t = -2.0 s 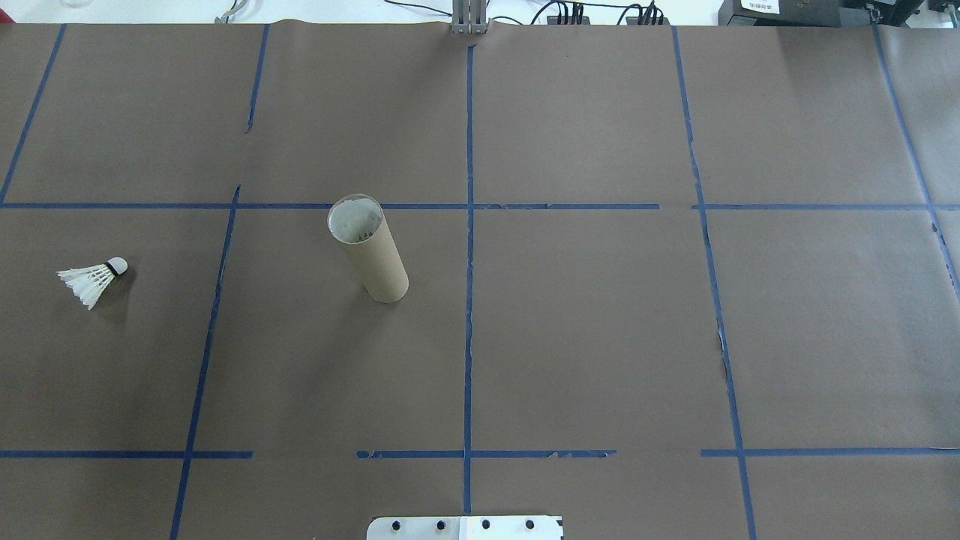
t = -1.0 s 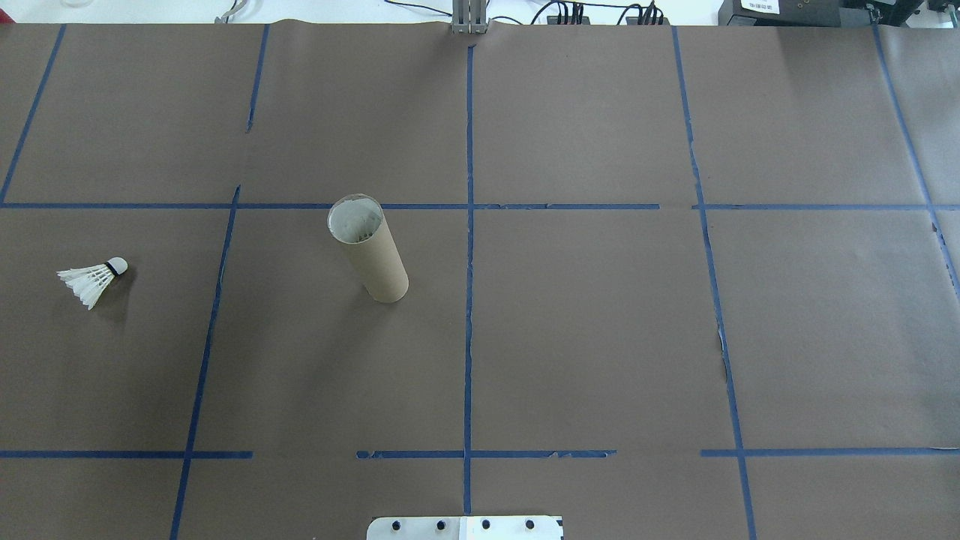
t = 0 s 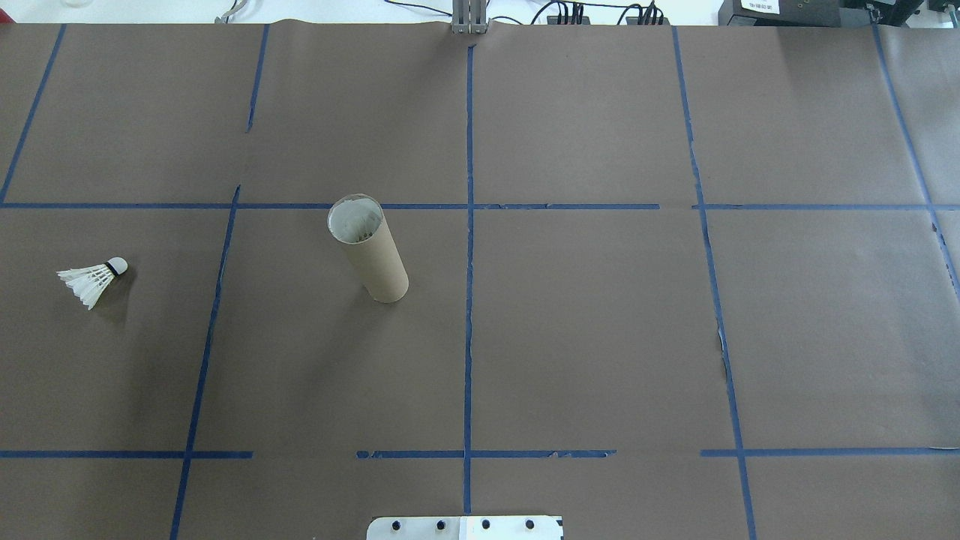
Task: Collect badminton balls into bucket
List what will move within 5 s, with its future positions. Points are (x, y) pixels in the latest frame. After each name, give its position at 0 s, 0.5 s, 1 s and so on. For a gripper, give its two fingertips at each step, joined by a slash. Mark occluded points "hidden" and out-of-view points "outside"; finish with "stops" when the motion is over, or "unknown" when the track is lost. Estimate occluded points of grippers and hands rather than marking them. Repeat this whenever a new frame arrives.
white feather shuttlecock: (91, 280) (91, 280) (91, 280) (91, 280) (91, 280) (96, 276) (116, 280) (96, 261) (99, 237) (104, 204) (137, 176)
black two-finger gripper: outside outside (26, 237)/(0, 276) (75, 249)/(50, 284) (100, 251)/(68, 284) (109, 255)/(82, 276) (118, 269)/(105, 277) (99, 247)/(89, 254) (103, 222)/(93, 230) (110, 188)/(99, 195) (148, 158)/(137, 167)

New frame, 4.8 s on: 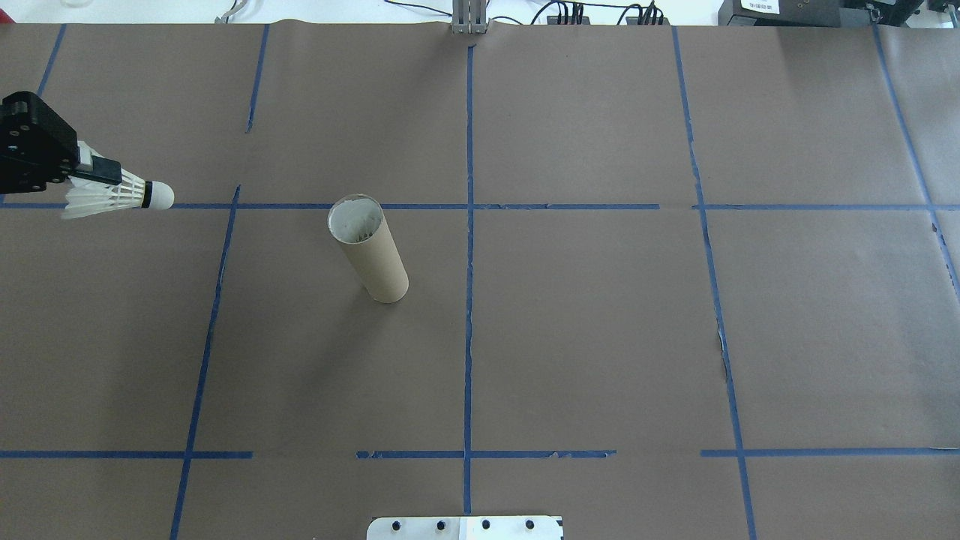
white feather shuttlecock: (113, 189) (162, 162) (207, 182) (268, 207) (308, 202) (334, 188) (351, 185) (349, 187) (349, 201) (351, 216) (353, 216)
black two-finger gripper: (120, 172)/(110, 180) (177, 144)/(165, 153) (233, 166)/(220, 173) (296, 190)/(282, 196) (332, 186)/(319, 192) (355, 174)/(341, 180) (370, 171)/(356, 177) (367, 173)/(353, 179) (370, 186)/(352, 192) (376, 198)/(352, 204) (361, 170)/(336, 176)

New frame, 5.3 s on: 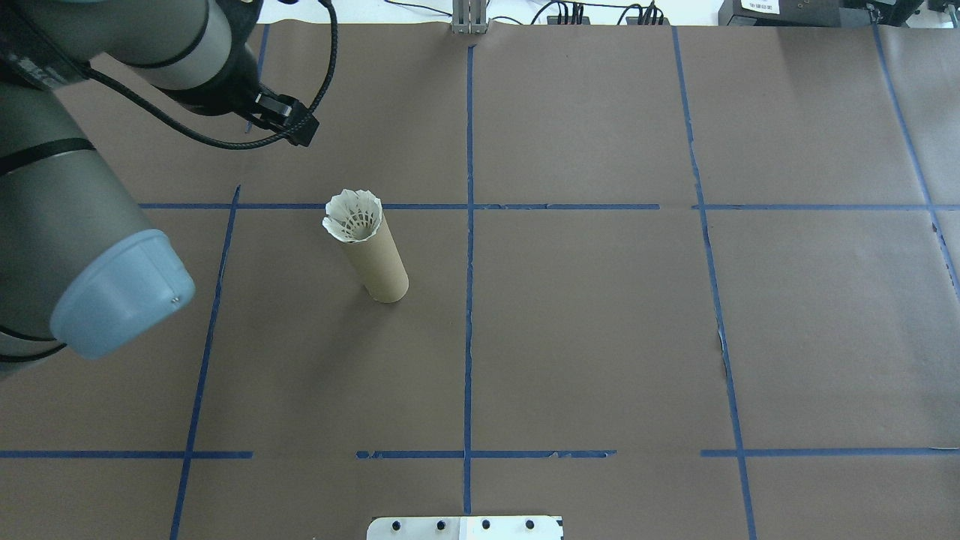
black two-finger gripper: (315, 127)/(303, 143) (180, 112)/(170, 124) (21, 130)/(13, 142) outside outside outside outside outside outside outside outside

